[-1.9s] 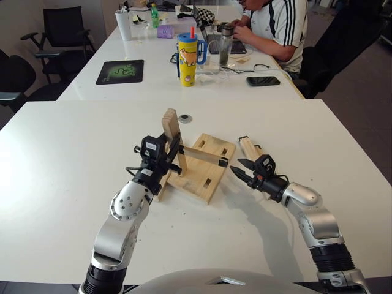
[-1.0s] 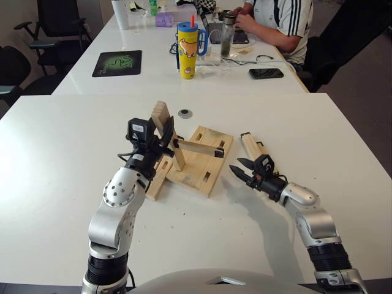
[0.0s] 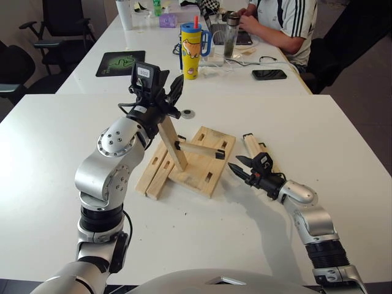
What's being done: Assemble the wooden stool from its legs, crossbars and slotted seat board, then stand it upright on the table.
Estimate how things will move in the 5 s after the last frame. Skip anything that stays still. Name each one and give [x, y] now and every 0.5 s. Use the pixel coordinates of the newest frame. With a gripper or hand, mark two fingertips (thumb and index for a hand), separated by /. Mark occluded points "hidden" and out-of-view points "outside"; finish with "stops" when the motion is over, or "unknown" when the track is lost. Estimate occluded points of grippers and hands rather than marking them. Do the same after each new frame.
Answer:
slotted wooden seat board: [202, 161] [202, 160] [206, 156] [210, 152] [208, 151] [206, 150] [204, 149] [204, 149] [204, 149] stops
wooden leg with attached crossbar: [181, 140] [177, 138] [186, 137] [195, 135] [192, 134] [189, 132] [185, 130] [183, 129] [181, 127] [185, 128] [192, 129]
left gripper: [168, 70]/[183, 74] [150, 53]/[157, 48] [139, 58]/[145, 55] [129, 62]/[133, 62] [147, 91]/[157, 91] [166, 119]/[182, 120] [165, 115]/[181, 115] [162, 110]/[177, 110] [159, 107]/[173, 106] [165, 106]/[178, 105] [175, 106]/[187, 106]
right gripper: [228, 162]/[235, 156] [208, 170]/[214, 160] [211, 175]/[215, 165] [213, 181]/[216, 170] [210, 180]/[213, 169] [206, 178]/[211, 168] [202, 178]/[207, 168] [195, 173]/[200, 163] [187, 167]/[192, 157] stops
hand on the right: [239, 19]/[234, 22] [236, 18]/[232, 21] [237, 17]/[232, 21] [238, 17]/[233, 20] [237, 17]/[232, 20] [236, 17]/[231, 21] [237, 15]/[232, 18] [242, 11]/[239, 11] [248, 7]/[247, 2] stops

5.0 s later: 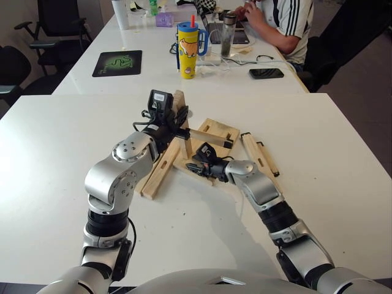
wooden leg with attached crossbar: [192, 129] [187, 124] [185, 122] [192, 124] [185, 91] [191, 87] [207, 118] [212, 124] [213, 123] [213, 124] [223, 112]
left gripper: [175, 106]/[187, 106] [167, 103]/[179, 102] [165, 101]/[178, 101] [175, 102]/[187, 102] [162, 64]/[176, 63] [174, 55]/[187, 57] [203, 83]/[212, 92] [211, 89]/[219, 102] [212, 86]/[221, 99] [212, 85]/[223, 98] [199, 86]/[211, 99]
right gripper: [186, 165]/[192, 157] [186, 164]/[192, 156] [186, 164]/[192, 156] [185, 164]/[191, 157] [193, 158]/[201, 152] [220, 129]/[228, 124] [224, 109]/[228, 97] [210, 115]/[213, 98] [207, 117]/[210, 102] [202, 119]/[206, 105] [215, 105]/[223, 96]
hand on the right: [246, 7]/[245, 2] [243, 6]/[241, 1] [243, 7]/[242, 3] [244, 7]/[244, 3] [242, 13]/[239, 13] [239, 17]/[234, 20] stops

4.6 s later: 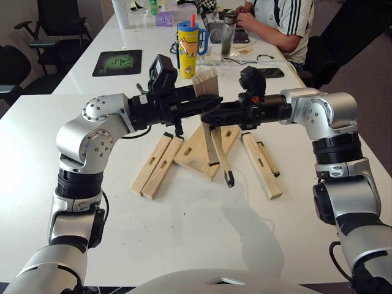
slotted wooden seat board: [207, 148] [207, 148] [207, 148] [207, 147] [207, 147] [208, 146] [209, 145] [212, 145] [215, 145] stops
wooden leg with attached crossbar: [213, 124] [225, 109] [237, 95] [247, 84] [248, 87] [248, 90] [249, 94] [253, 98] [256, 102] [258, 108] [263, 118]
left gripper: [213, 85]/[223, 98] [196, 87]/[208, 99] [180, 89]/[192, 100] [167, 95]/[180, 105] [171, 116]/[182, 125] [174, 136]/[184, 146] [179, 149]/[188, 158] [186, 151]/[194, 157] [193, 153]/[200, 156] [199, 150]/[207, 151] [195, 137]/[202, 139]
right gripper: [201, 119]/[206, 105] [219, 101]/[227, 94] [237, 83]/[248, 82] [251, 70]/[265, 73] [252, 74]/[266, 78] [253, 78]/[267, 82] [255, 82]/[270, 86] [259, 86]/[273, 91] [262, 91]/[277, 95] [264, 97]/[278, 102] [271, 108]/[283, 114]

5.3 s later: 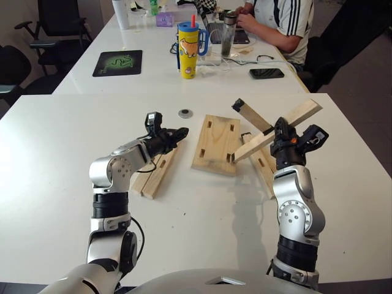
slotted wooden seat board: [217, 145] [215, 145] [222, 144] [233, 142] [232, 142] [232, 142] [232, 142] [234, 142] stops
wooden leg with attached crossbar: [271, 126] [263, 126] [266, 123] [270, 117] [270, 118] [269, 117] [263, 119] [265, 123] [268, 127] [270, 130] [269, 130]
short wooden crossbar: [268, 159] [268, 159] [269, 159] [274, 160] [275, 160] [275, 160] [275, 160] [276, 161] stops
left gripper: [183, 129]/[189, 129] [178, 127]/[183, 128] [175, 129]/[181, 129] [175, 129]/[180, 130] [175, 129]/[180, 129] [175, 129]/[180, 130] [176, 130]/[181, 130] [174, 131]/[180, 131] [171, 132]/[178, 132] [169, 132]/[176, 133] [165, 133]/[171, 134]
right gripper: [281, 118]/[291, 125] [274, 119]/[285, 127] [276, 113]/[288, 121] [277, 106]/[290, 113] [278, 108]/[291, 115] [276, 106]/[290, 113] [270, 109]/[283, 116] [271, 109]/[285, 116] [273, 108]/[290, 115] [301, 67]/[322, 73] [318, 27]/[342, 30]

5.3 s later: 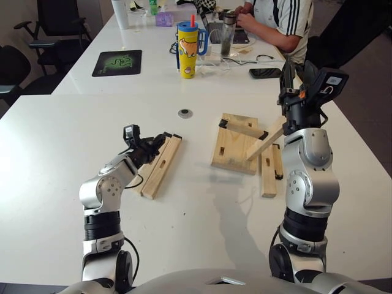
slotted wooden leg: [151, 164] [151, 164] [152, 163] [149, 162] [145, 159] [141, 152] [152, 110] [169, 105] [173, 105] [175, 104] [177, 94]
left gripper: [161, 134]/[166, 135] [145, 147]/[155, 148] [140, 162]/[154, 165] [137, 165]/[151, 170] [132, 163]/[145, 170] [129, 156]/[141, 162] [137, 117]/[153, 123] [152, 112]/[168, 120] [156, 113]/[173, 121] [157, 111]/[174, 120] [153, 92]/[171, 99]
right gripper: [288, 59]/[307, 60] [348, 37]/[372, 40] [336, 84]/[356, 89] [317, 100]/[335, 102] [315, 100]/[334, 101] [334, 20]/[360, 16] [197, 74]/[205, 61] [187, 88]/[190, 108] [183, 73]/[188, 96] [179, 76]/[186, 92] [183, 67]/[190, 83]

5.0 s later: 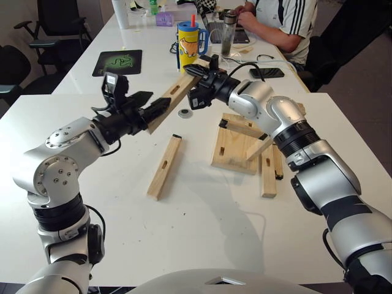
slotted wooden leg: [177, 94] [183, 34] [185, 13] [182, 19] [186, 24] [190, 24] [185, 24] [177, 21] [168, 24] [161, 28] [159, 29]
left gripper: [153, 92]/[171, 99] [123, 69]/[131, 72] [168, 49]/[179, 42] [168, 35]/[184, 19] [165, 17]/[180, 1] [169, 7]/[183, 0] [168, 3]/[183, 0] [158, 0]/[172, 0] [146, 0]/[157, 0] [134, 0]/[145, 0] [126, 0]/[137, 0]
right gripper: [183, 67]/[190, 83] [209, 19]/[206, 35] [207, 19]/[196, 28] [209, 30]/[196, 38] [211, 40]/[198, 46] [213, 43]/[200, 49] [208, 41]/[196, 47] [201, 33]/[189, 41] [194, 37]/[183, 46] [188, 38]/[176, 52] [185, 33]/[171, 53]

